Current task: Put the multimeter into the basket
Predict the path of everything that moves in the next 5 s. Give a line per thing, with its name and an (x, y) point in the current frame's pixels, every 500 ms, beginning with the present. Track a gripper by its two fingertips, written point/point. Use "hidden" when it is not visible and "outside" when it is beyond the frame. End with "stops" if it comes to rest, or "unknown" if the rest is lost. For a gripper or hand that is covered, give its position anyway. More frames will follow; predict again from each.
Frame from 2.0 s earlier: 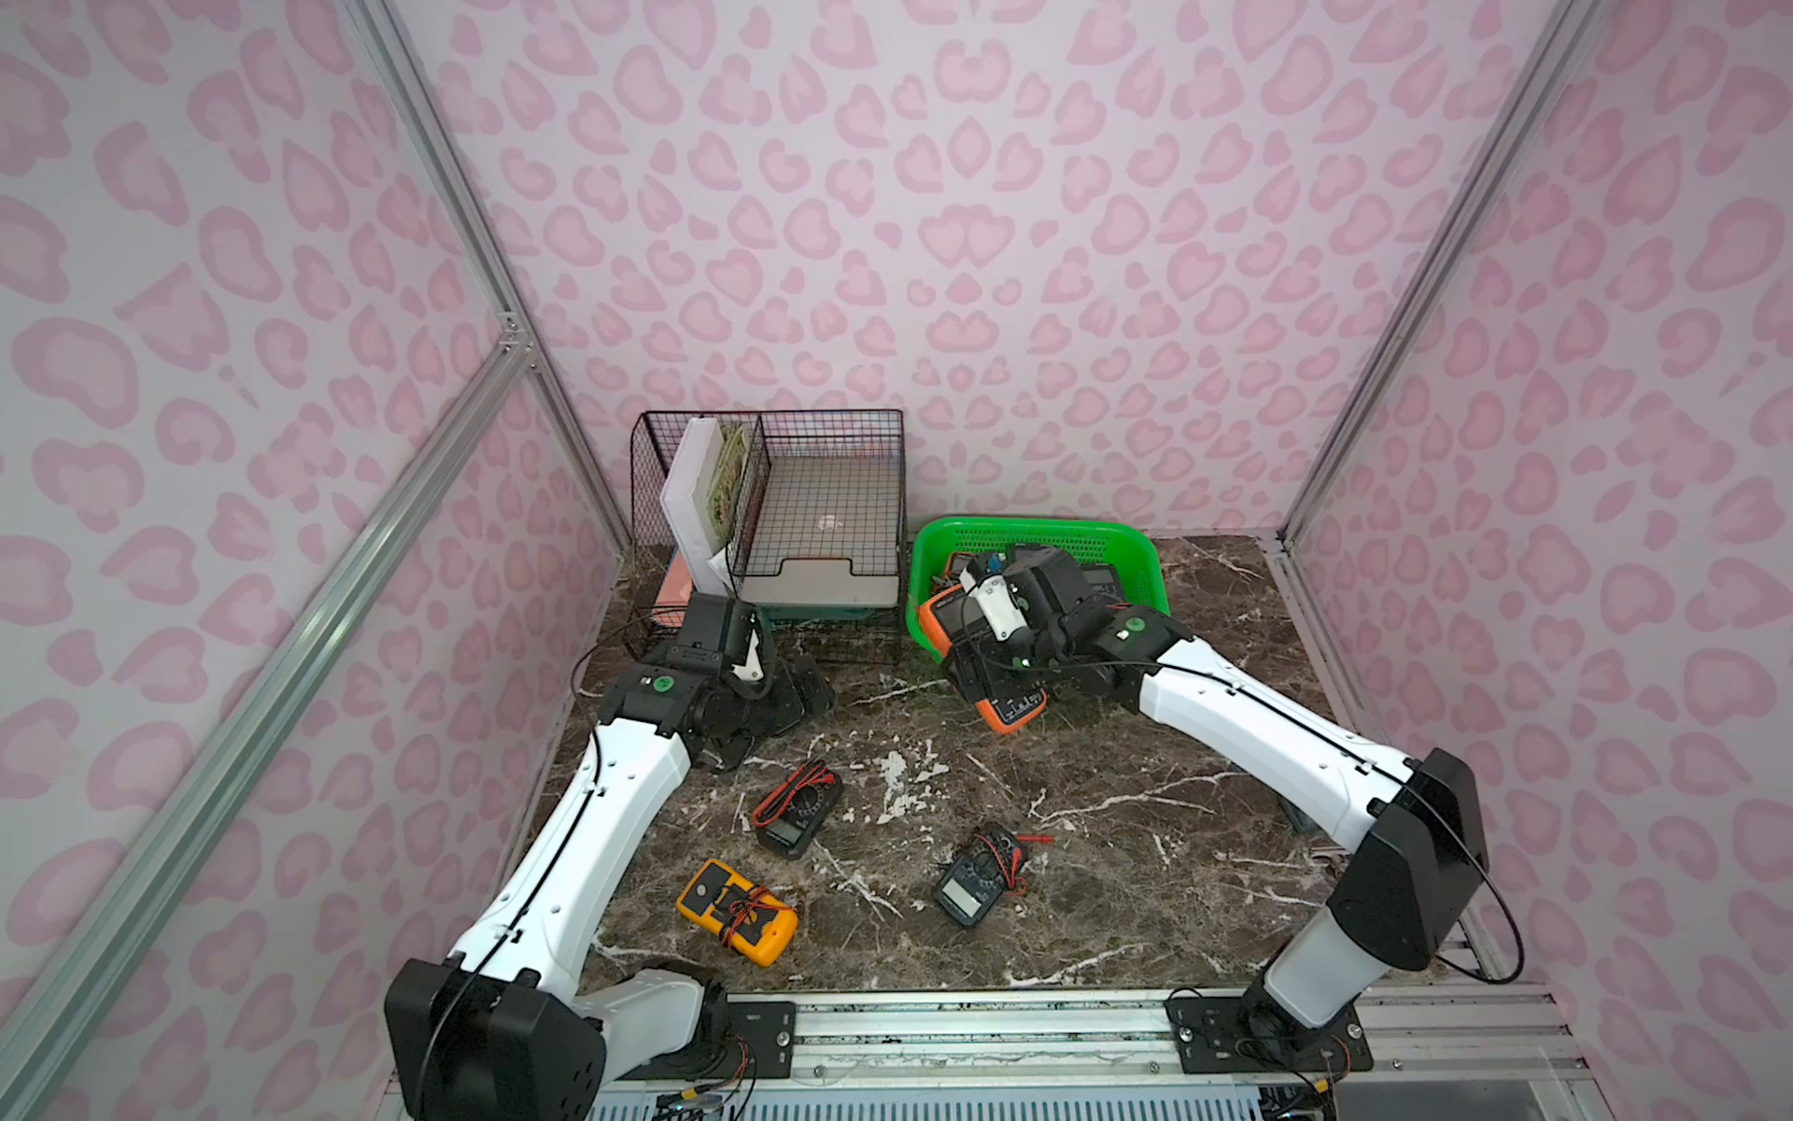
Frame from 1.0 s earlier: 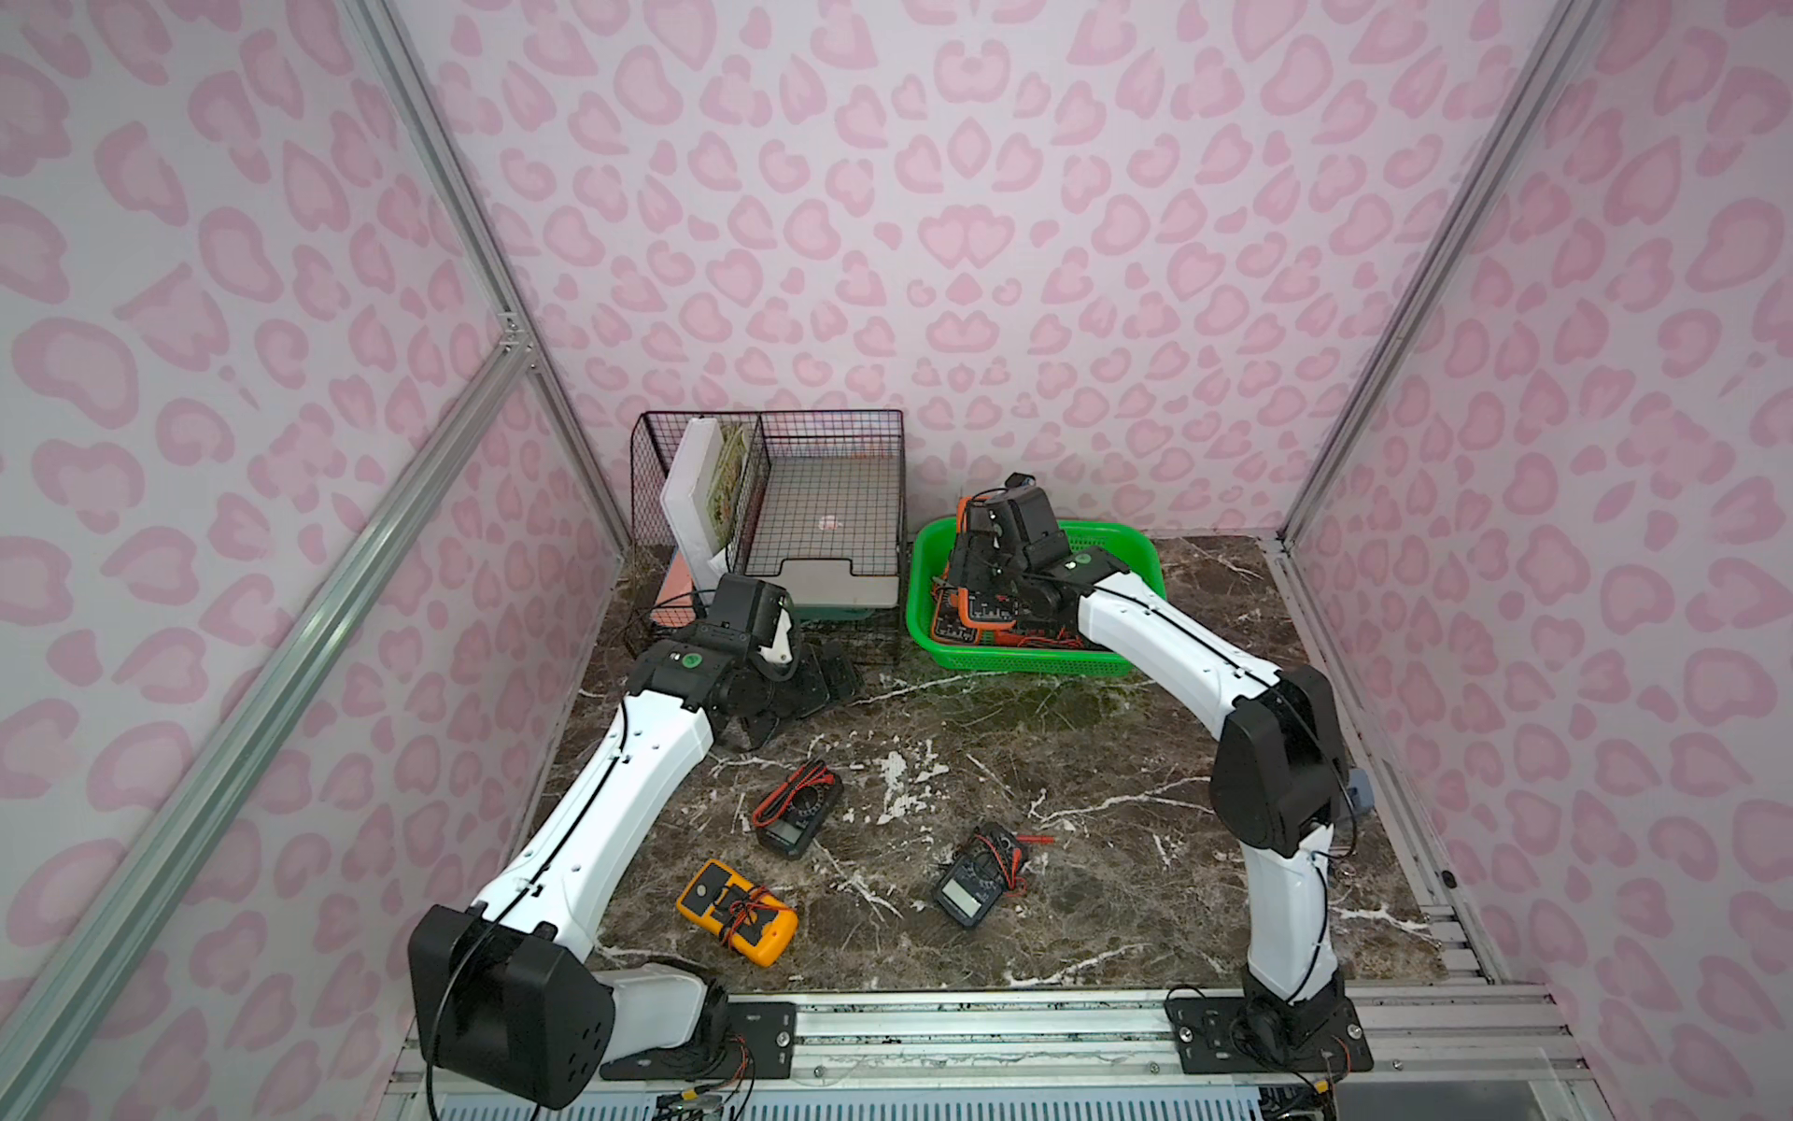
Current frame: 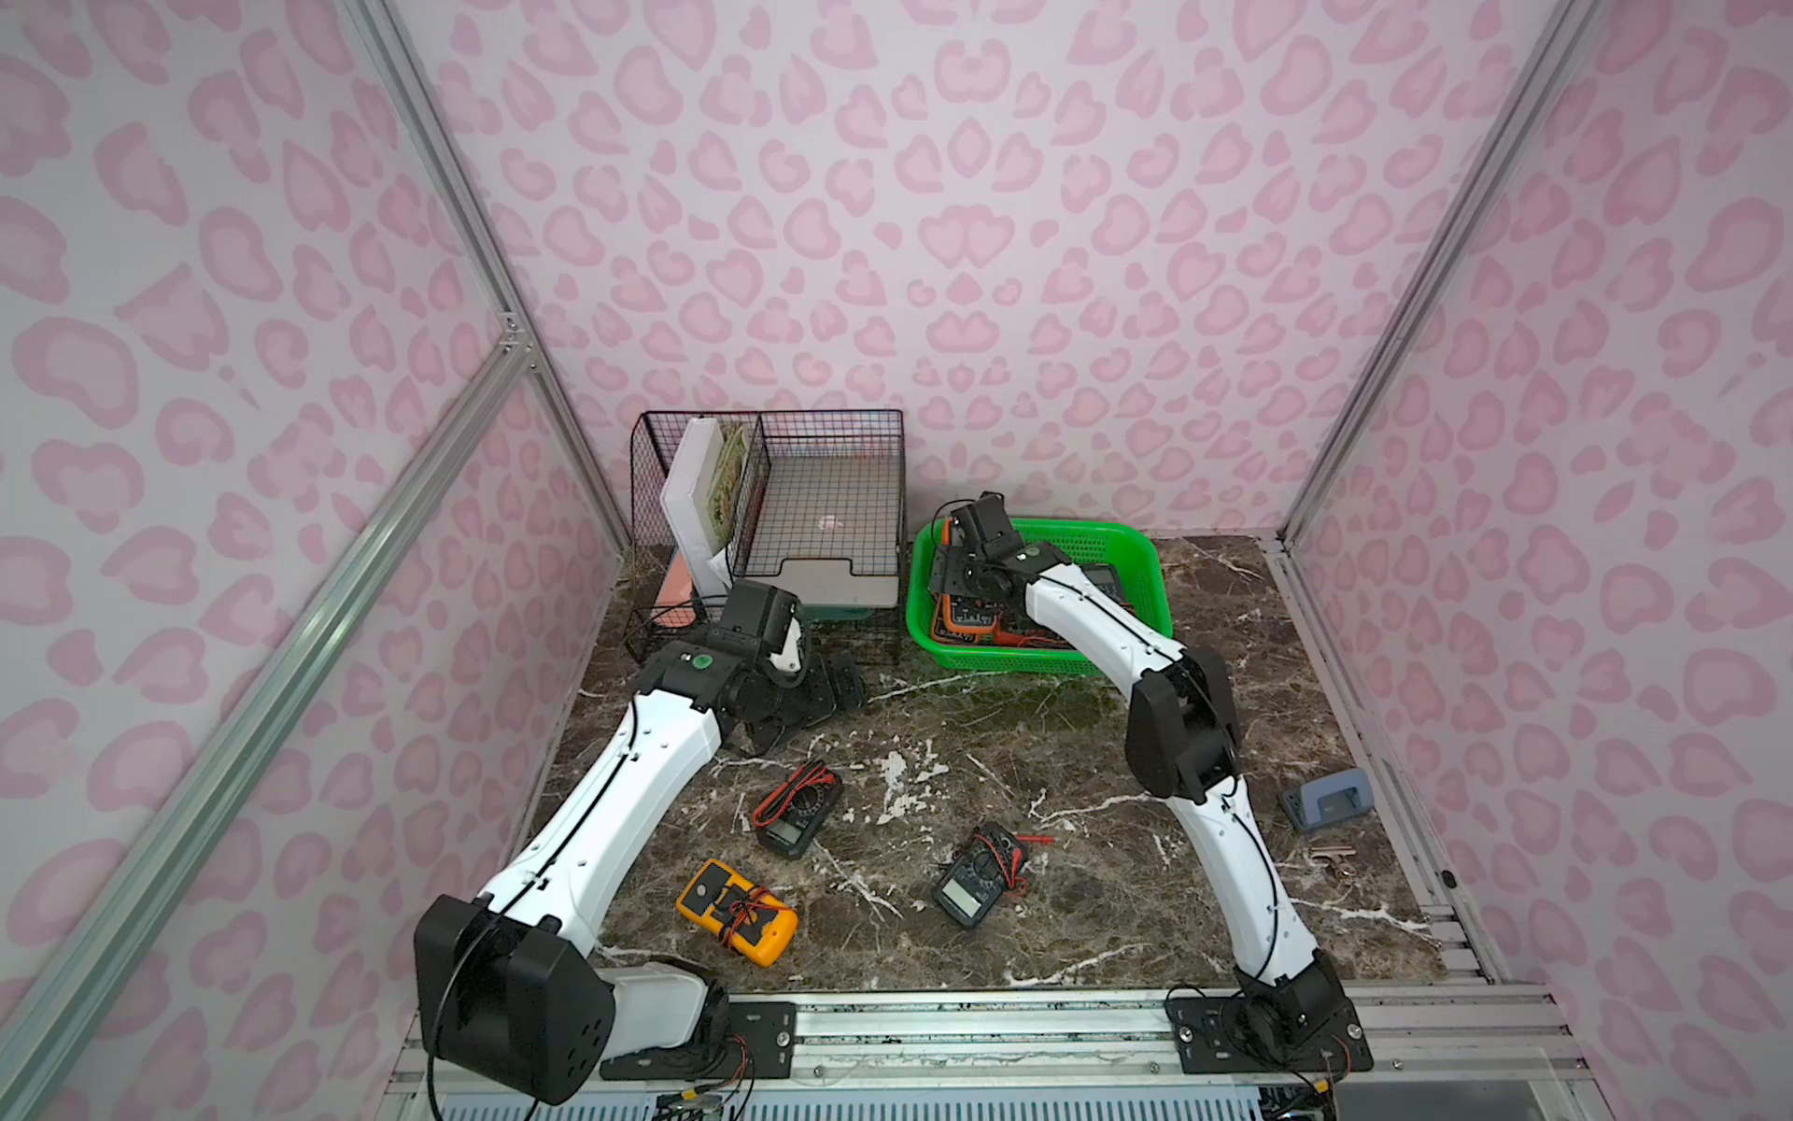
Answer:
dark multimeter with grey display: (978, 874) (978, 874) (978, 874) (978, 874) (978, 874) (978, 874) (978, 874) (978, 874) (985, 869) (995, 862) (1002, 821)
robot's left gripper: (803, 726)/(868, 694) (805, 728)/(871, 698) (810, 736)/(877, 710) (840, 761)/(912, 752) (879, 794)/(953, 811) (933, 823)/(1003, 862) (947, 851)/(1015, 893) (943, 857)/(1011, 897) (947, 862)/(1011, 896) (964, 858)/(1014, 881) (987, 817)/(1042, 838)
robot's right gripper: (936, 568)/(991, 577) (934, 551)/(993, 561) (947, 542)/(1009, 553) (983, 581)/(1048, 592) (1029, 647)/(1095, 658) (1068, 702)/(1132, 713) (1089, 718)/(1151, 729) (1093, 726)/(1155, 737) (1096, 727)/(1158, 738) (1100, 729)/(1163, 741) (1107, 717)/(1167, 731)

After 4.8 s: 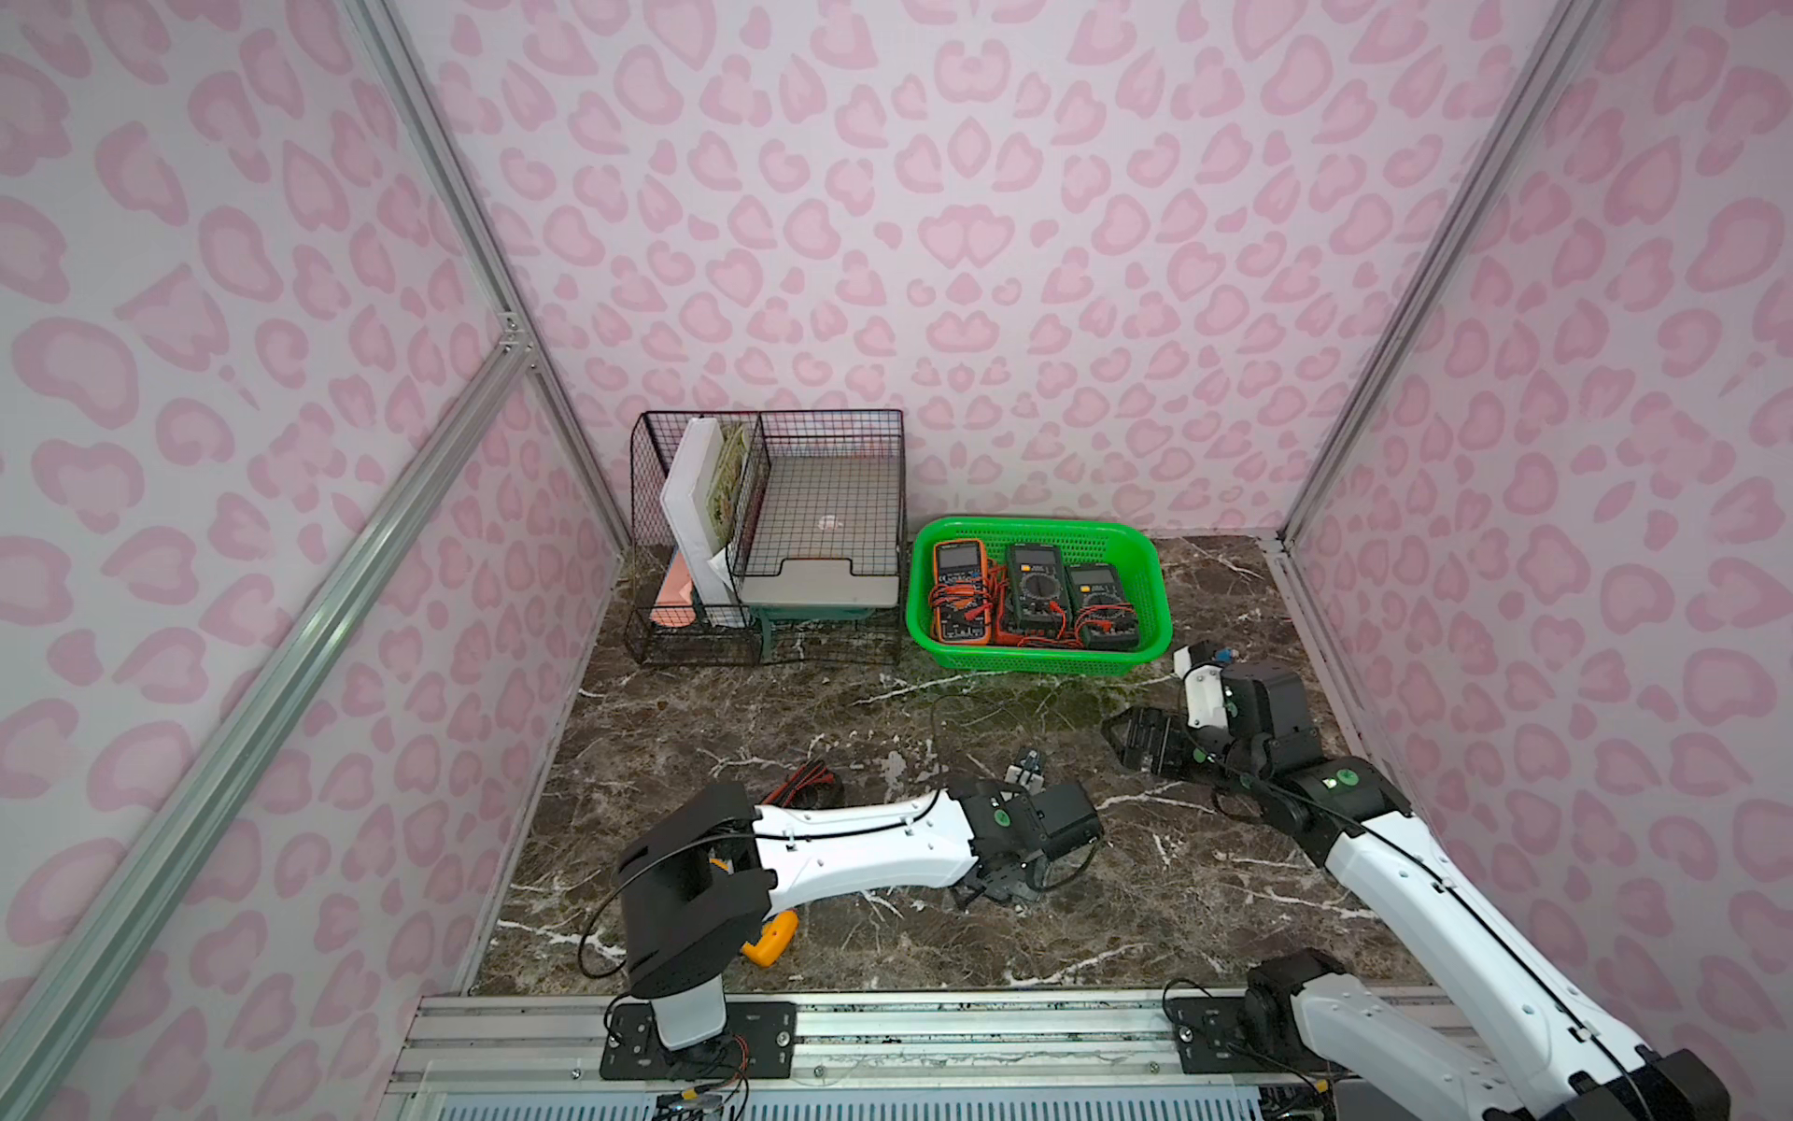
dark multimeter with grey display: (1000, 858) (1006, 765) (1011, 673) (1010, 622) (1006, 592) (1000, 597) stops
robot's left gripper: (976, 841)/(1029, 863) (989, 763)/(1046, 779) (968, 660)/(1026, 670) (972, 596)/(1026, 603) (972, 575)/(1022, 580) (967, 594)/(1013, 599) (958, 601)/(1021, 605) (965, 578)/(1032, 580) (937, 619)/(1007, 609) (852, 705)/(926, 687) (753, 784)/(831, 767)
robot's right gripper: (1103, 727)/(1164, 739) (1105, 713)/(1165, 726) (1102, 705)/(1161, 718) (1097, 689)/(1156, 704) (1099, 687)/(1159, 703) (1098, 685)/(1158, 701) (1100, 685)/(1160, 701) (1101, 684)/(1161, 699) (1103, 690)/(1163, 705) (1097, 707)/(1155, 721) (1090, 711)/(1146, 722)

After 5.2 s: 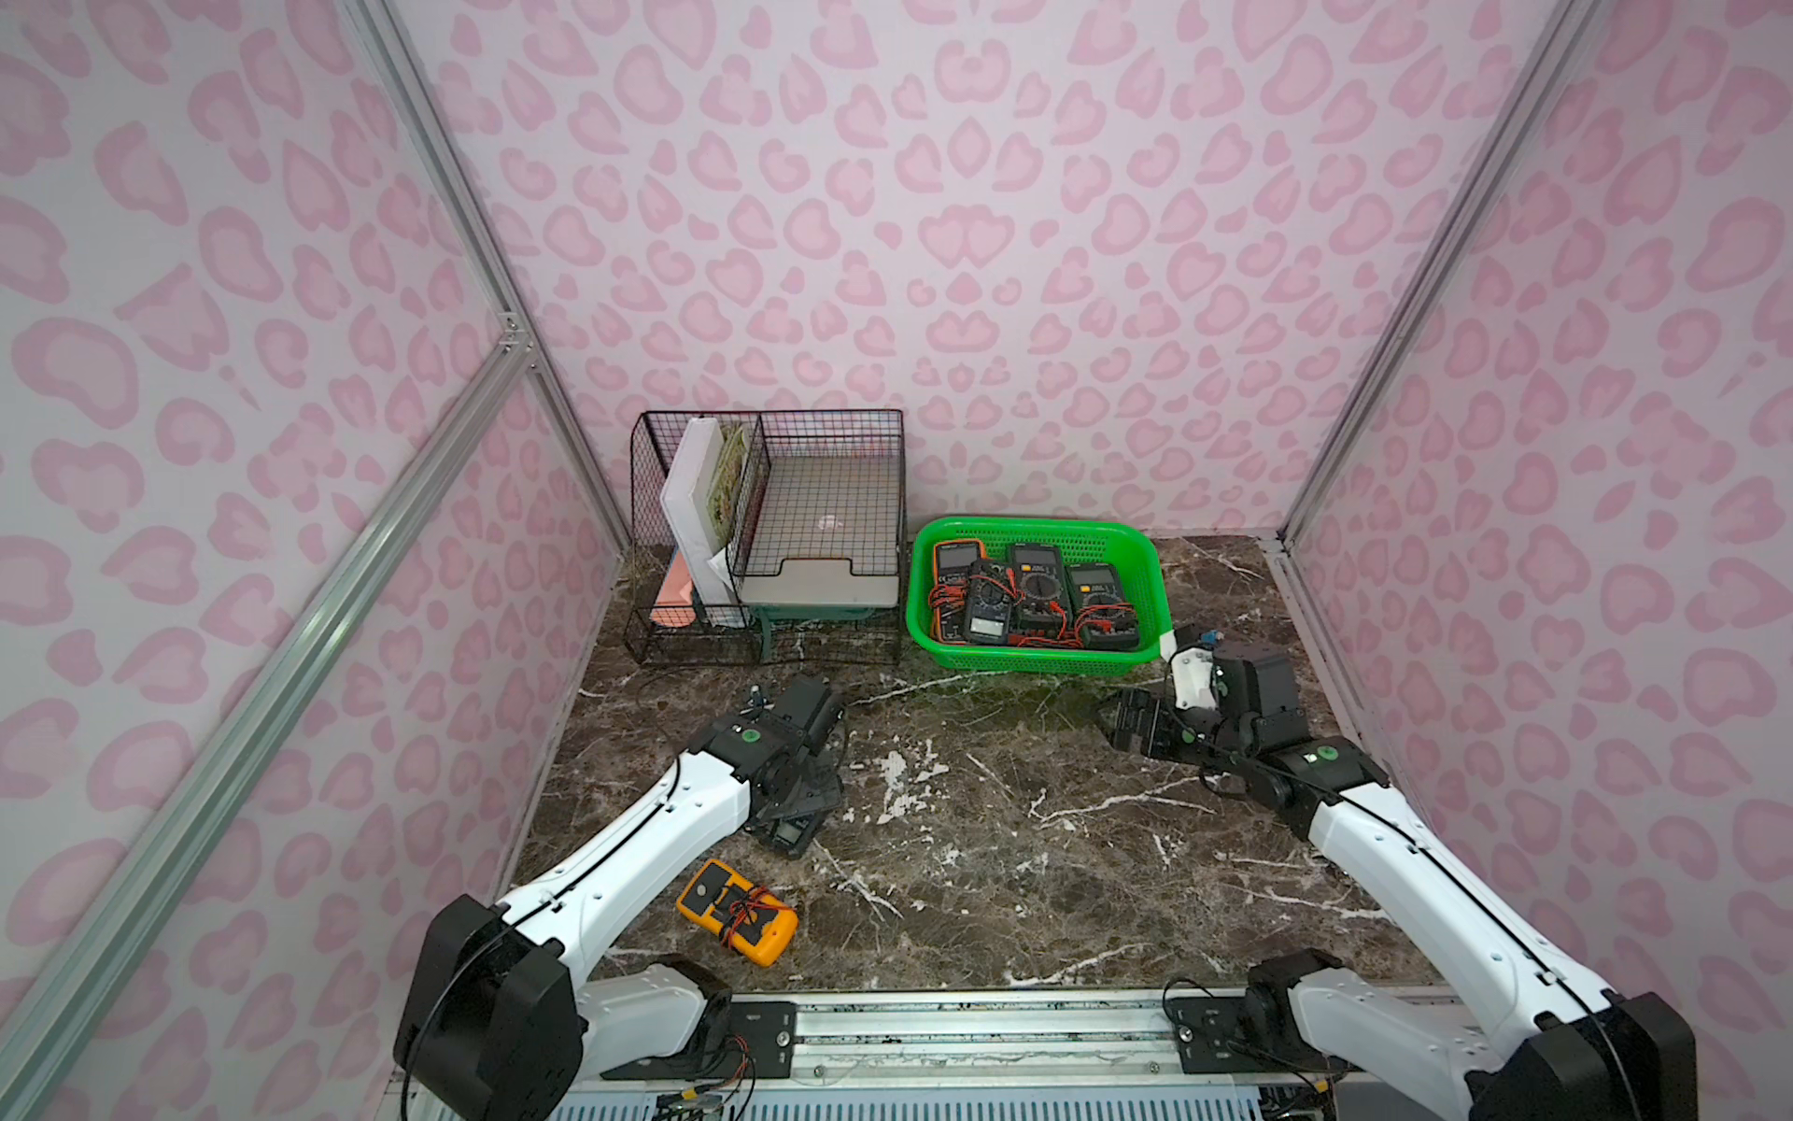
black multimeter with red leads: (798, 810) (799, 810) (801, 810) (826, 811) (849, 813) (848, 813) (846, 813) (848, 812) (857, 810) (888, 766) (927, 726)
robot's left gripper: (737, 808)/(814, 789) (746, 803)/(818, 784) (780, 802)/(848, 783) (819, 811)/(888, 797) (824, 795)/(895, 785) (813, 801)/(885, 796) (807, 810)/(880, 811) (821, 812)/(885, 815) (839, 815)/(886, 816) (866, 767)/(915, 767) (910, 726)/(960, 727)
robot's right gripper: (1089, 711)/(1146, 722) (1089, 710)/(1146, 723) (1090, 709)/(1147, 723) (1087, 701)/(1143, 717) (1085, 691)/(1141, 707) (1081, 687)/(1137, 706) (1081, 695)/(1138, 713) (1083, 689)/(1140, 707) (1086, 687)/(1143, 706) (1091, 685)/(1148, 705) (1103, 666)/(1160, 689)

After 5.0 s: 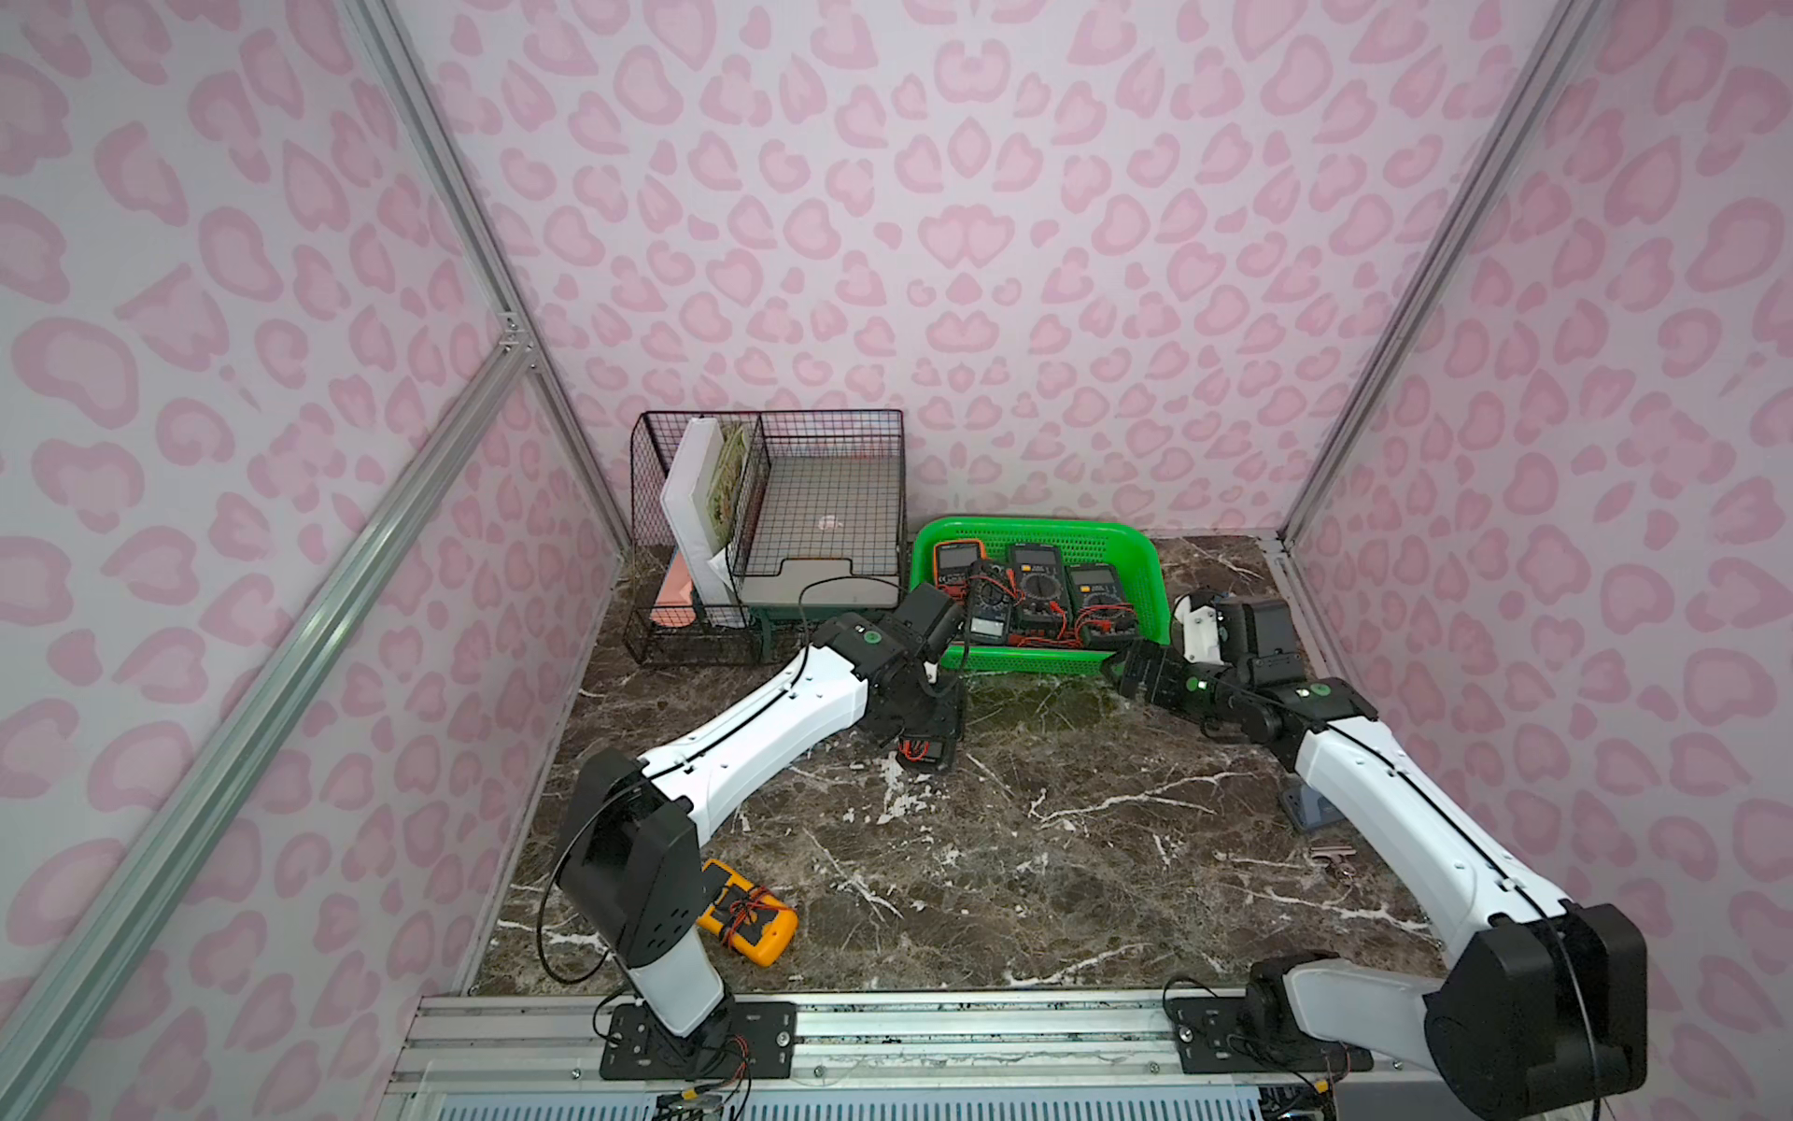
black multimeter with red leads: (927, 726) (979, 674) (1021, 629) (1045, 601) (1048, 586) (1051, 583) (1051, 583) (1051, 582) (1051, 568) (1056, 561) (1085, 560)
robot's left gripper: (910, 726)/(960, 727) (964, 674)/(1014, 675) (1004, 631)/(1053, 634) (1026, 600)/(1075, 605) (1023, 581)/(1070, 585) (1024, 575)/(1070, 579) (1027, 575)/(1072, 578) (1027, 579)/(1071, 583) (1024, 559)/(1066, 560) (1013, 545)/(1074, 541) (1020, 515)/(1087, 509)
robot's right gripper: (1103, 666)/(1160, 689) (1127, 641)/(1186, 671) (1150, 584)/(1204, 626) (1161, 550)/(1209, 600) (1148, 551)/(1192, 602) (1143, 550)/(1184, 601) (1148, 563)/(1190, 611) (1153, 626)/(1203, 666) (1148, 660)/(1199, 698) (1154, 662)/(1206, 700) (1167, 679)/(1221, 717)

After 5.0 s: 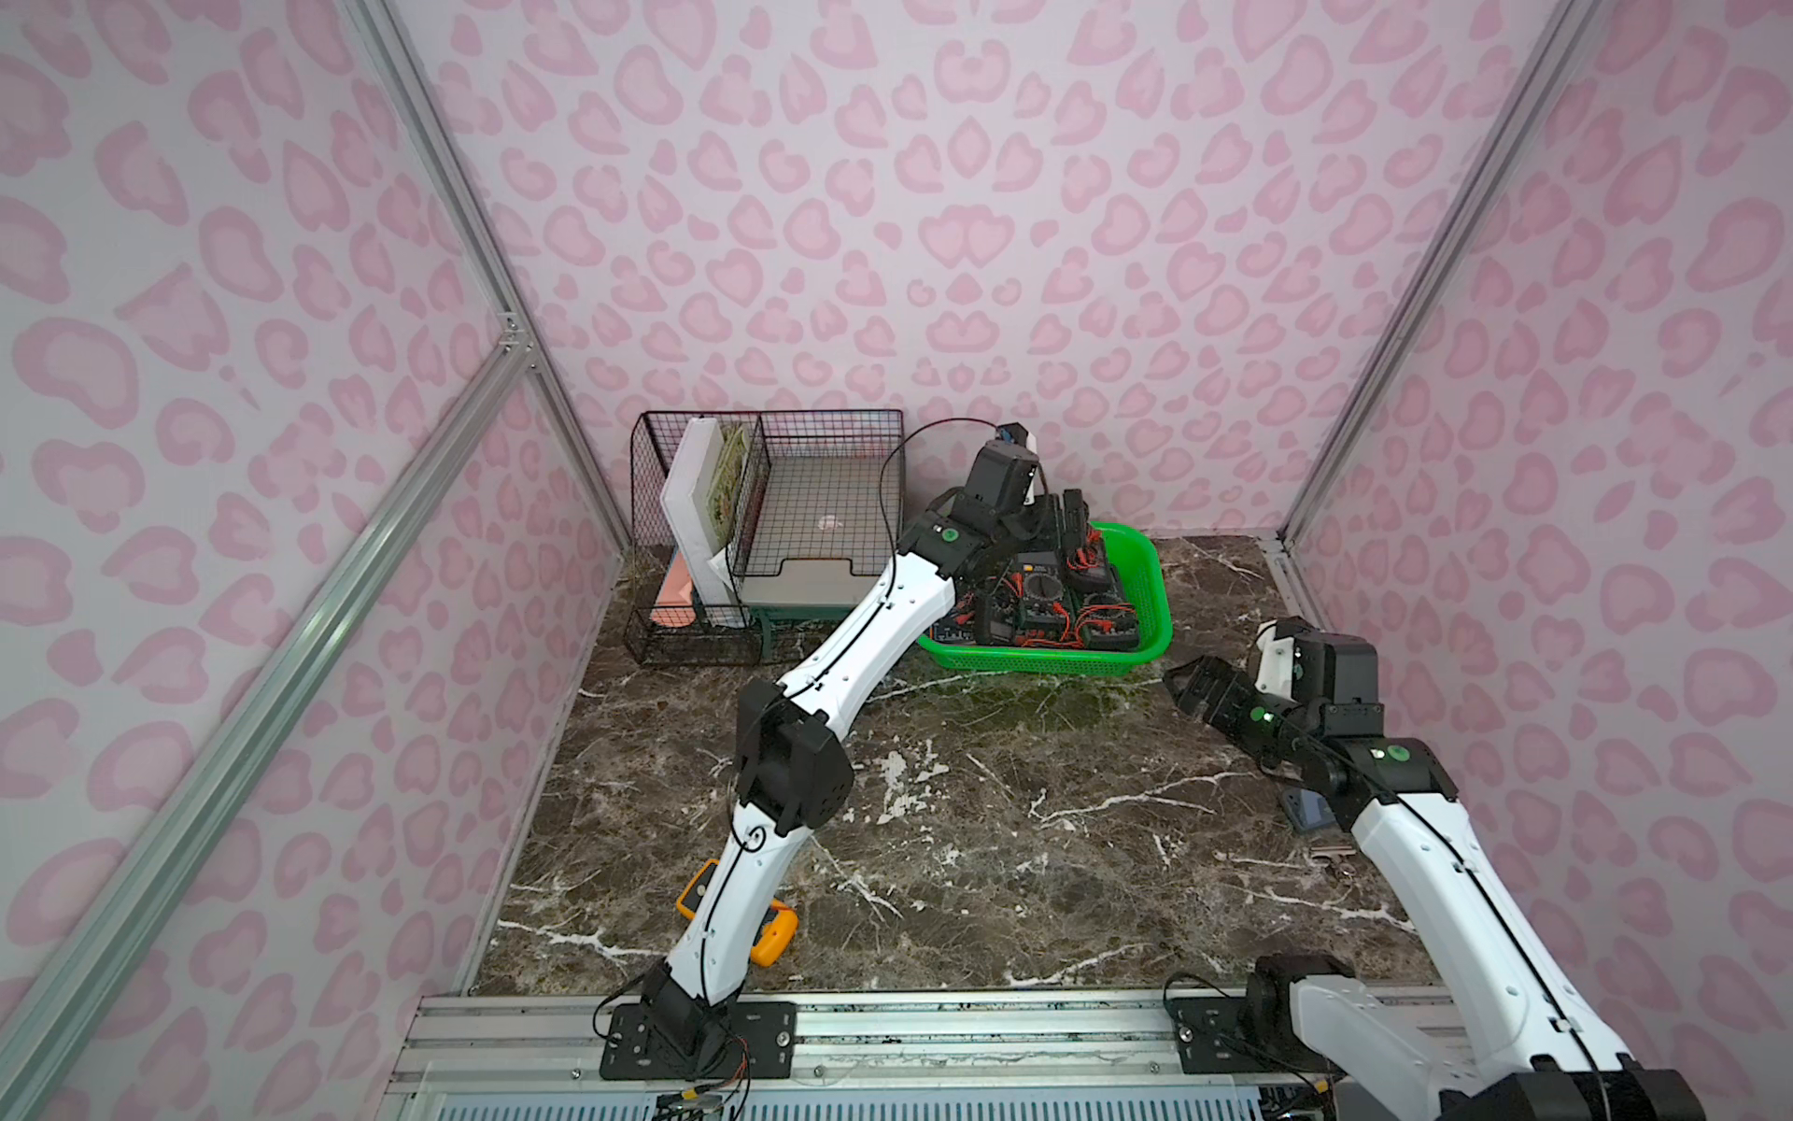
yellow multimeter: (737, 911) (737, 911) (737, 911) (737, 911) (737, 911) (737, 911) (754, 897) (836, 793) (906, 701) (968, 617) (1025, 535)
robot's left gripper: (1021, 516)/(1087, 510) (940, 591)/(1019, 589) (789, 746)/(868, 717) (703, 876)/(774, 818) (702, 916)/(762, 849) (715, 937)/(771, 870) (736, 919)/(771, 880) (800, 803)/(843, 767) (935, 708)/(968, 675) (1017, 609)/(1022, 572) (1034, 550)/(1024, 514)
robot's right gripper: (1166, 677)/(1221, 714) (1176, 713)/(1234, 748) (1157, 749)/(1214, 780) (1104, 757)/(1164, 774) (1065, 741)/(1128, 752) (1046, 729)/(1109, 738) (1043, 718)/(1108, 724) (1066, 697)/(1127, 711) (1077, 674)/(1113, 706) (1077, 632)/(1080, 672) (1101, 583)/(1075, 624)

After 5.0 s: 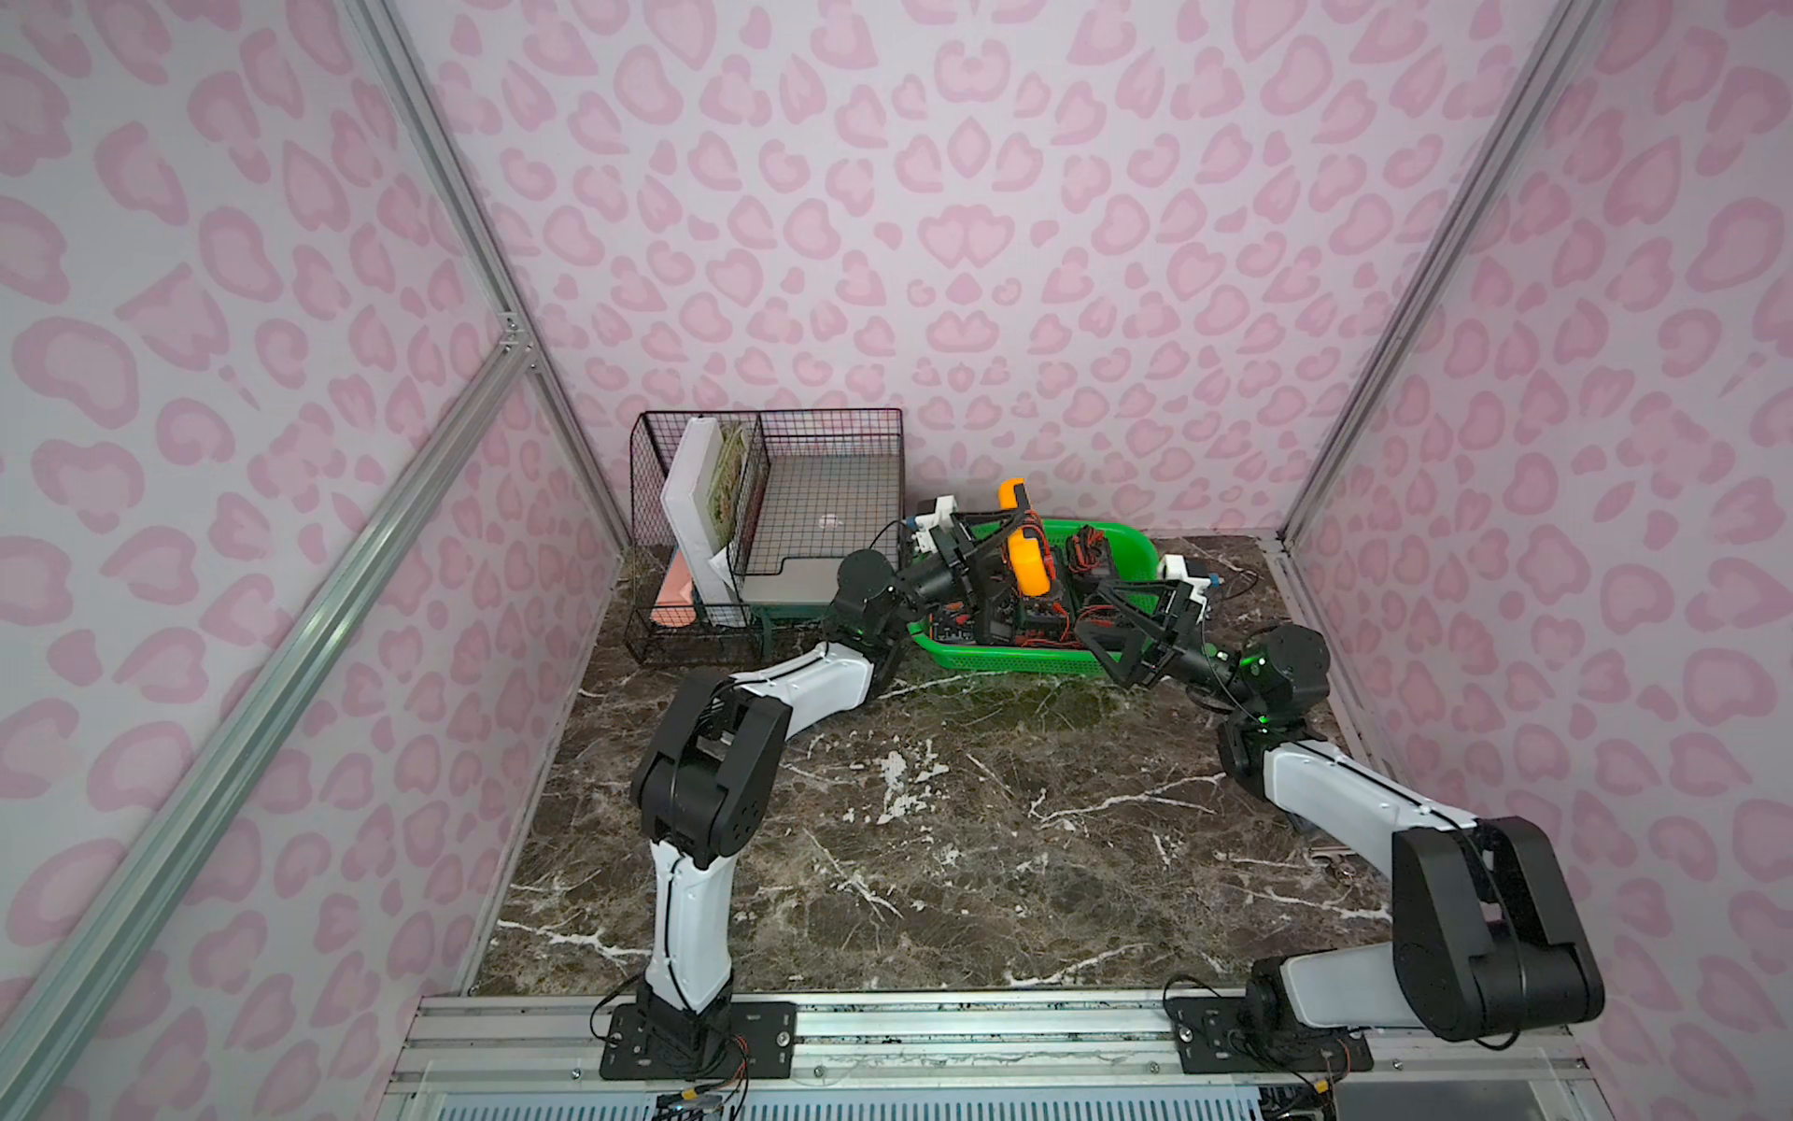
yellow multimeter: (1025, 538) (1041, 520) (1053, 524) (1053, 524) (1053, 521) (1090, 508) (1085, 526) (1071, 543) (1060, 561) (1062, 575) (1062, 576)
robot's left gripper: (1034, 552)/(1023, 516) (1053, 536)/(1038, 500) (1065, 541)/(1050, 505) (1067, 543)/(1050, 508) (1066, 539)/(1045, 505) (1051, 580)/(1038, 529) (1020, 590)/(1017, 534) (1001, 614)/(1013, 555) (1044, 583)/(1061, 532) (1046, 587)/(1070, 540) (1034, 577)/(1066, 535)
robot's right gripper: (1100, 586)/(1076, 627) (1099, 554)/(1061, 594) (1078, 535)/(1040, 577) (1064, 531)/(1035, 564) (1061, 536)/(1039, 560) (1091, 522)/(1070, 543) (1084, 537)/(1068, 560) (1060, 557)/(1058, 580) (1050, 572)/(1059, 592) (1035, 580)/(1065, 612) (1049, 559)/(1084, 590)

